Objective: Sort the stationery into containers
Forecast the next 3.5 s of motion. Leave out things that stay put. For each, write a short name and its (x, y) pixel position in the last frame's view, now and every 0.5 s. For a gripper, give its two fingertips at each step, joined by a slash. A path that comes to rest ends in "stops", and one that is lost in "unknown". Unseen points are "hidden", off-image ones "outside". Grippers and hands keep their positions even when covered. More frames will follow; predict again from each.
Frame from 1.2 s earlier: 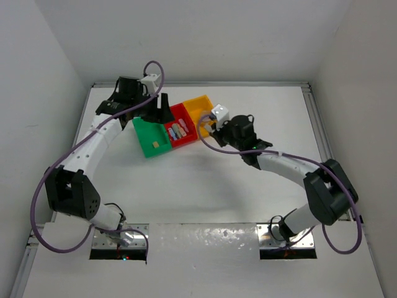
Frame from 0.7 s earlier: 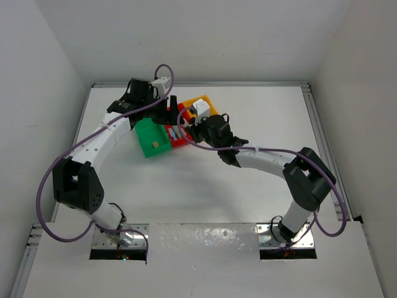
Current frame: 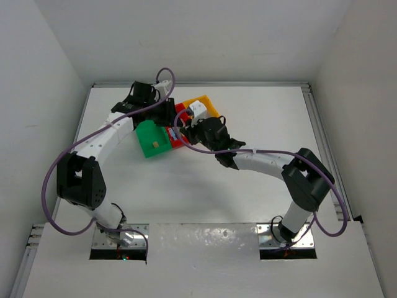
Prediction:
gray rectangular eraser: (182, 123) (171, 123) (150, 127) (155, 136) stops
robot's left gripper: (179, 124)/(183, 124) (172, 121)/(174, 122) (150, 125)/(152, 125) (150, 131)/(160, 131) (138, 102)/(152, 103) (82, 128)/(98, 123) (85, 135)/(101, 131) (87, 136)/(103, 131)
robot's right gripper: (182, 128)/(183, 127) (175, 133)/(189, 123) (197, 129)/(213, 122) (202, 134)/(218, 126) (230, 129)/(250, 128) (273, 134)/(295, 141) (276, 135)/(297, 142) (277, 133)/(299, 141)

